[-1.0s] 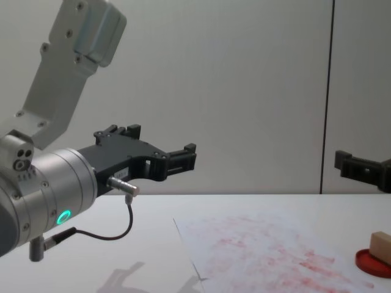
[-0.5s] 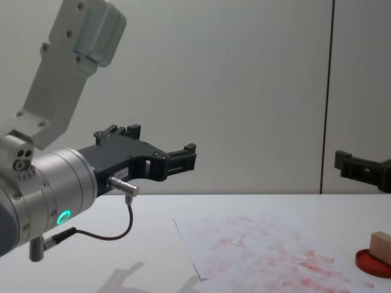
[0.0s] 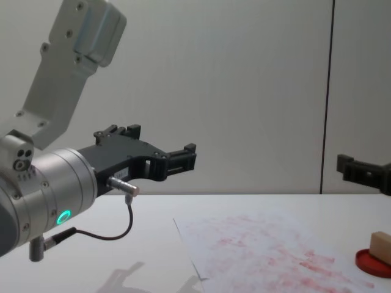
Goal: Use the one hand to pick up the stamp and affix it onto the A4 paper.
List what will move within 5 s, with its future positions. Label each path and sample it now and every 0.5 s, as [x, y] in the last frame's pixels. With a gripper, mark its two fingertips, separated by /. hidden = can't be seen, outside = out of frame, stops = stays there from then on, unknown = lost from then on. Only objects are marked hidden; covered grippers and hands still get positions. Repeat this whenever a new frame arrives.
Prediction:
wooden stamp: [387, 250] [387, 250] [387, 250] [387, 250] [387, 250] [387, 250] [387, 250] [387, 250] [387, 246] [354, 247] [322, 248]
right gripper: [340, 162]/[390, 157] [357, 188]/[390, 183] [368, 227]/[390, 221] [373, 253]/[390, 246] [374, 254]/[390, 247] [369, 259]/[390, 251] [367, 256]/[390, 248] [372, 250]/[390, 244] [379, 239]/[390, 235] [347, 239]/[360, 235] [314, 240]/[328, 235]

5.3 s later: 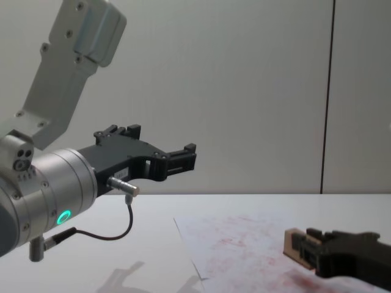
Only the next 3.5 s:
wooden stamp: [302, 248] [303, 271] [302, 273] [307, 253] [330, 220] [365, 222] [383, 237] [387, 247]
right gripper: [294, 240]/[309, 236] [294, 263]/[309, 257] [293, 265]/[308, 259] [299, 245]/[314, 240] [323, 212]/[338, 208] [357, 215]/[373, 211] [376, 230]/[388, 226] [376, 240]/[390, 235]

